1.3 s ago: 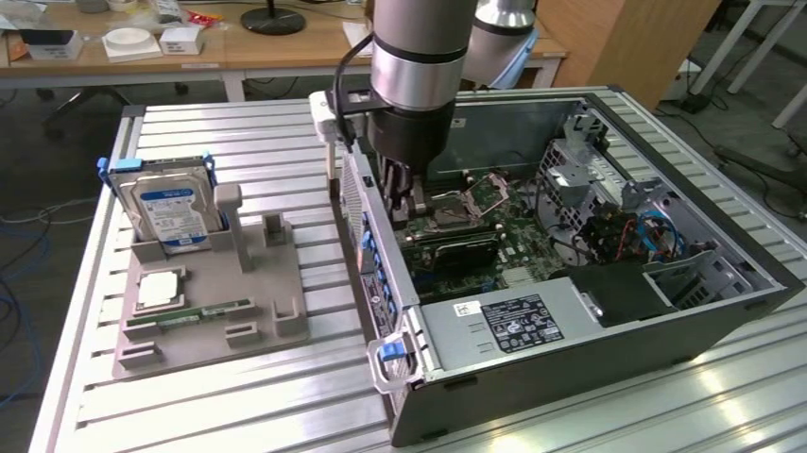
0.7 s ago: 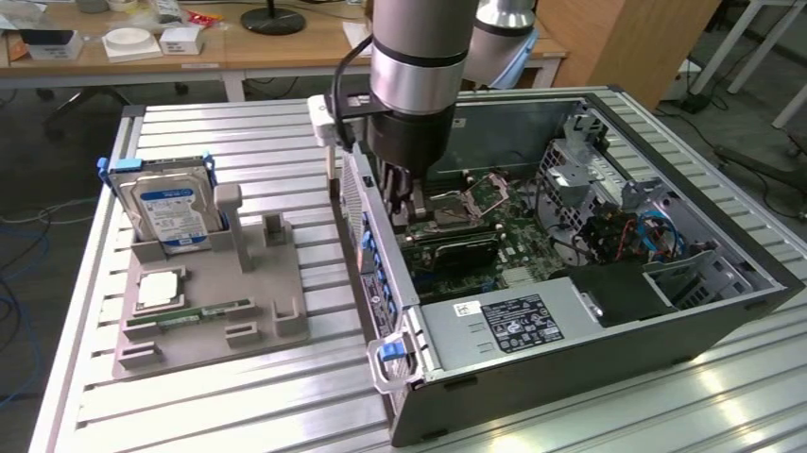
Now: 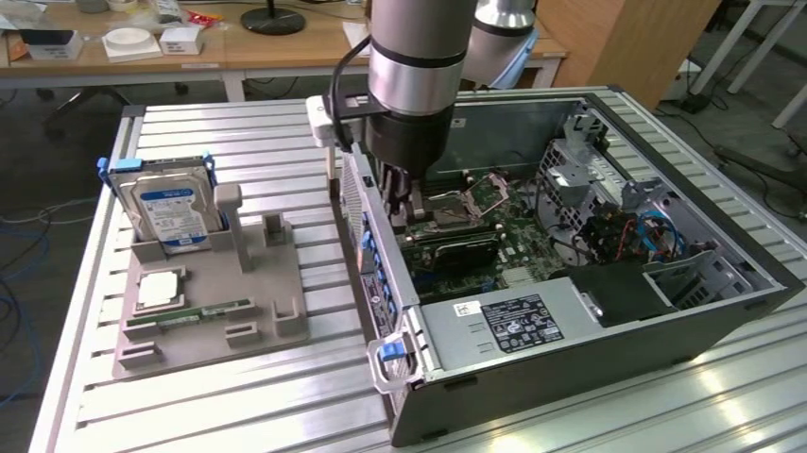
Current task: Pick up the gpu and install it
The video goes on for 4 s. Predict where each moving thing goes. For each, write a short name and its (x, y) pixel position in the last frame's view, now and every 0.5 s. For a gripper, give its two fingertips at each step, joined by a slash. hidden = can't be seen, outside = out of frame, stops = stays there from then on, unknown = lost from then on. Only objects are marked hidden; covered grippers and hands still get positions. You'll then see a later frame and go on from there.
gripper: (393, 232)/(393, 232) (393, 234)/(393, 234) (393, 234)/(393, 234) (393, 232)/(393, 232) (397, 231)/(397, 231) (402, 231)/(402, 231) (409, 230)/(409, 230) (421, 230)/(421, 230) (432, 229)/(432, 229)

